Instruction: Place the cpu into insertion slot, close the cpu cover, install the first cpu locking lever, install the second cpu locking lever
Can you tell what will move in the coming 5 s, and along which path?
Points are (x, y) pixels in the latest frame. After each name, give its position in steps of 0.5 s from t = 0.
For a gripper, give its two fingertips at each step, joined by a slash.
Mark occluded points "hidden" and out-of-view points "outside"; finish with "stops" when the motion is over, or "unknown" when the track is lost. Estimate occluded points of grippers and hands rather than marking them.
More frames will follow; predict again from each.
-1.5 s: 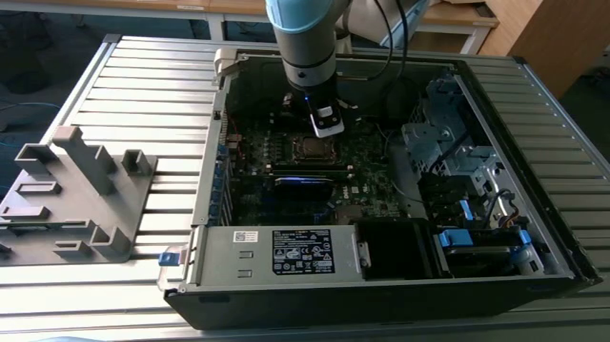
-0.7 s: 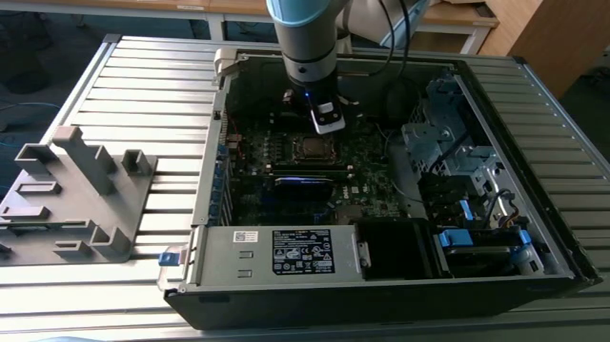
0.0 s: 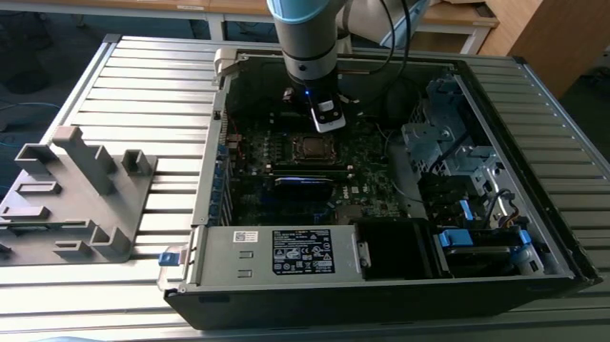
gripper: (323, 126)/(323, 126) (323, 126)/(323, 126) (323, 130)/(323, 130) (323, 134)/(322, 134) (323, 134)/(322, 134) (322, 137)/(322, 137) (322, 141)/(322, 141) (322, 142)/(322, 142) (318, 143)/(318, 143) stops

